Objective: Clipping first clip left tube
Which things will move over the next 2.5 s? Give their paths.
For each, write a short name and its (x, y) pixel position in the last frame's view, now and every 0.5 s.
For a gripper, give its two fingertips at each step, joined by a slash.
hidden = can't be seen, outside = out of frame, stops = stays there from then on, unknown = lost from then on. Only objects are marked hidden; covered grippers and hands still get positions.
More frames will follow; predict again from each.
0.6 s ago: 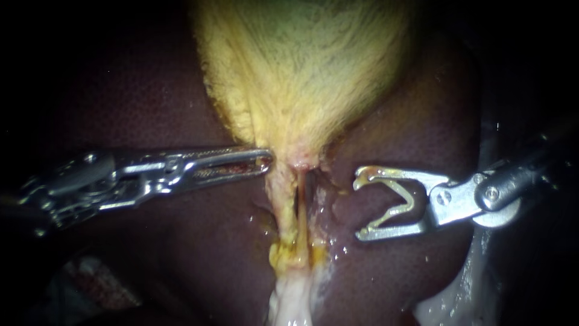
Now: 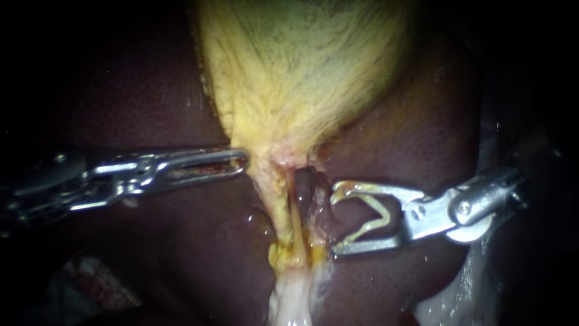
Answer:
white polymer clip: (366, 217) (342, 218) (317, 219) (296, 225) (280, 238) (275, 246)
thick yellowish duct: (273, 202) (268, 202) (262, 201) (260, 201) (268, 199) (271, 199)
left gripper: (247, 155)/(246, 165) (239, 156)/(239, 165) (232, 156)/(231, 166) (231, 154)/(231, 164) (246, 149)/(245, 158) (254, 146)/(253, 155)
right gripper: (334, 187)/(332, 251) (312, 192)/(311, 251) (289, 196)/(290, 251) (270, 203)/(269, 255) (256, 216)/(254, 266) (254, 223)/(252, 275)

